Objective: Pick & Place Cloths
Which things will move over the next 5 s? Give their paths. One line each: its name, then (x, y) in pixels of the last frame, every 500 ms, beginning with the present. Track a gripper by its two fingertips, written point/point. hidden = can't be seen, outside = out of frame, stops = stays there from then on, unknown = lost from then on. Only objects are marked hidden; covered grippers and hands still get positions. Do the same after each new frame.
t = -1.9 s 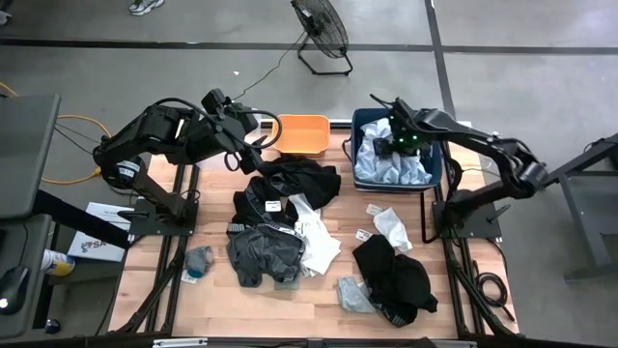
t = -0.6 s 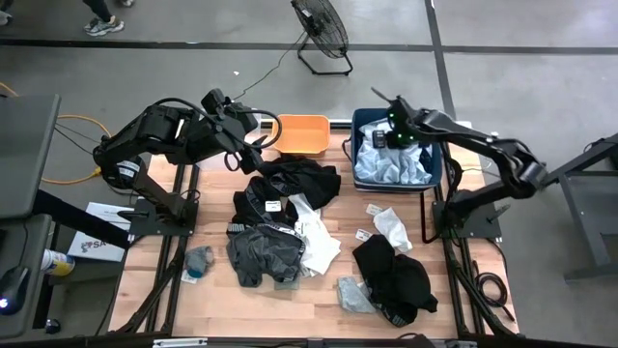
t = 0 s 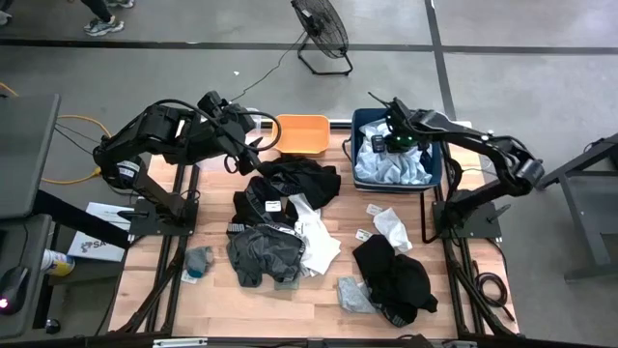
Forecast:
dark gray boxer briefs: (265, 253) (265, 253) (265, 253) (265, 253) (265, 253) (265, 253) (265, 253) (265, 253) (265, 253) (267, 247) (272, 230)
robot's left gripper: (246, 113)/(261, 138) (245, 115)/(260, 141) (248, 126)/(261, 151) (258, 181)/(263, 204) (273, 208)/(275, 230) (276, 213)/(274, 234) (267, 212)/(264, 233) (265, 218)/(264, 229) (266, 230)/(266, 230) (276, 223)/(276, 224) (279, 210)/(279, 210)
robot's right gripper: (387, 150)/(387, 150) (389, 143)/(396, 142) (393, 143)/(403, 140) (396, 152)/(404, 145) (400, 173)/(403, 163) (405, 184)/(408, 172) stops

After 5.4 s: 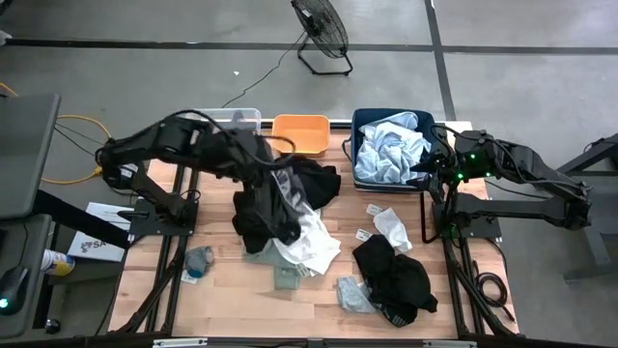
dark gray boxer briefs: (277, 203) (265, 153) (238, 114) (232, 118) (225, 123) (232, 137) (233, 138) (236, 134) (237, 133) (237, 137) (237, 139)
robot's left gripper: (275, 175)/(275, 175) (250, 105)/(250, 105) (219, 66)/(219, 66) (198, 60)/(198, 60) (206, 82)/(206, 82) (212, 120)/(212, 120) (211, 116)/(211, 116) (220, 104)/(220, 104) (242, 110)/(242, 110) (223, 123)/(223, 123) (221, 139)/(221, 139)

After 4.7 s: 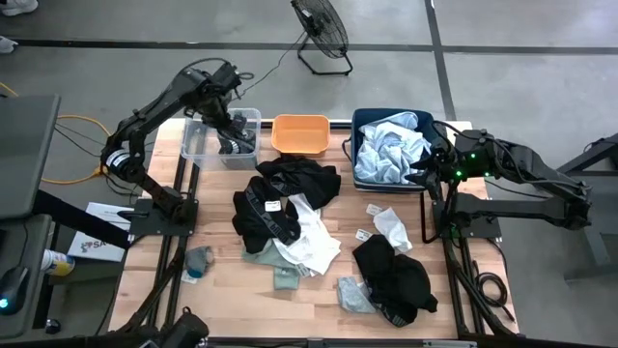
robot's left gripper: (221, 129)/(221, 129) (222, 144)/(222, 144) (223, 139)/(229, 141) (221, 129)/(233, 134) (234, 131)/(241, 134) (257, 158)/(258, 161) (259, 179)/(260, 182) (258, 186)/(259, 189) (257, 187)/(257, 190) (257, 187)/(257, 190) (251, 188)/(251, 191)
robot's right gripper: (404, 177)/(408, 168) (403, 177)/(408, 168) (403, 177)/(408, 168) (403, 178)/(408, 168) (405, 186)/(408, 177) (411, 204)/(415, 198) (408, 228)/(416, 224) (408, 262)/(421, 259) (404, 292)/(418, 290) (398, 292)/(413, 291) (398, 293)/(412, 292)

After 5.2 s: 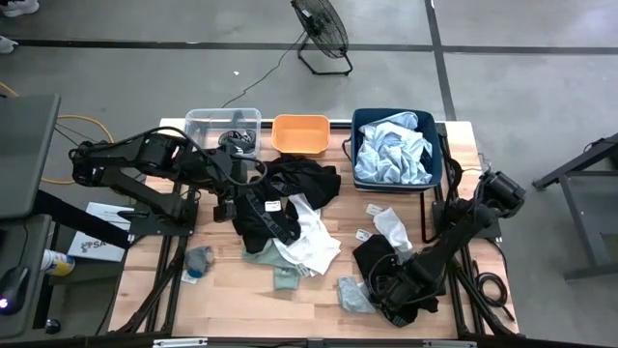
black boxer briefs: (395, 281) (394, 281) (390, 278) (377, 252) (356, 216) (341, 187) (334, 162) (334, 152) (346, 161) stops
robot's left gripper: (250, 188)/(250, 191) (250, 188)/(250, 191) (251, 188)/(251, 191) (260, 186)/(260, 190) (280, 182)/(281, 186) (298, 157)/(304, 174) (323, 145)/(334, 169) (329, 145)/(341, 166) (338, 147)/(349, 169) (345, 157)/(349, 165) (348, 159)/(348, 159)
robot's right gripper: (399, 293)/(412, 292) (406, 295)/(406, 295) (397, 281)/(397, 281) (382, 242)/(382, 242) (360, 201)/(361, 201) (347, 170)/(347, 169) (341, 137)/(341, 137) (336, 135)/(336, 135) (338, 147)/(338, 147) stops

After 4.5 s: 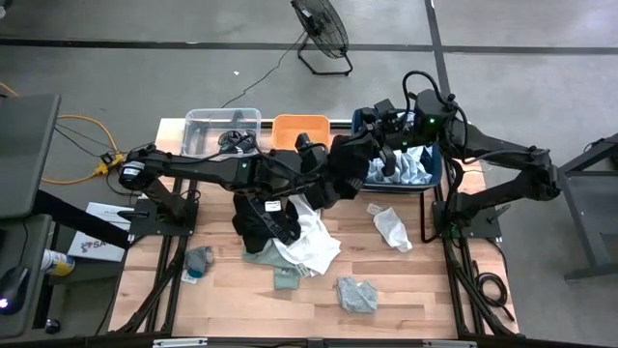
black boxer briefs: (349, 164) (344, 164) (335, 161) (307, 146) (266, 124) (229, 106) (228, 116) (228, 126) (227, 135) stops
robot's left gripper: (345, 157)/(349, 165) (348, 159)/(348, 159) (339, 154)/(339, 154) (314, 136)/(314, 137) (265, 109)/(265, 109) (229, 91)/(229, 91) (214, 94)/(214, 94) (227, 103)/(227, 103) (231, 123)/(231, 123) (229, 140)/(229, 140) (226, 143)/(227, 143)
robot's right gripper: (338, 146)/(338, 146) (338, 147)/(338, 146) (347, 146)/(346, 134) (367, 146)/(366, 134) (369, 153)/(369, 141) stops

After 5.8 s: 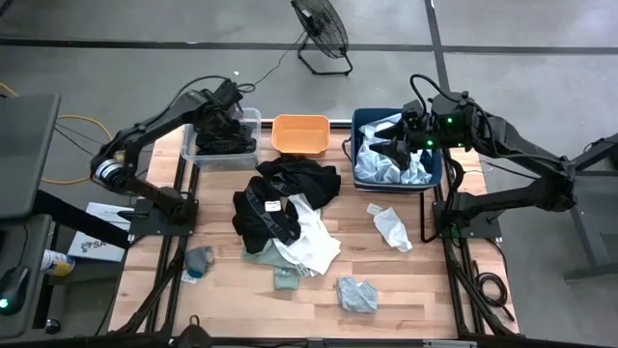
white sock: (391, 228) (391, 228) (391, 228) (391, 228) (391, 228) (391, 228) (390, 229) (383, 229) (366, 233) (349, 233) (343, 223)
robot's left gripper: (225, 136)/(239, 139) (239, 148)/(249, 154) (248, 170)/(257, 180) (249, 176)/(257, 188) (249, 176)/(257, 187) (249, 176)/(257, 188) (249, 176)/(257, 188) (256, 174)/(264, 185) (267, 172)/(274, 183) (283, 172)/(287, 183) (293, 172)/(293, 183)
robot's right gripper: (369, 147)/(374, 136) (371, 150)/(376, 140) (374, 175)/(379, 162) (368, 207)/(374, 197) (385, 222)/(396, 218) (397, 232)/(411, 231) (393, 239)/(407, 238) (391, 243)/(393, 243) (366, 243)/(366, 243) (349, 230)/(349, 230) (347, 213)/(347, 213)

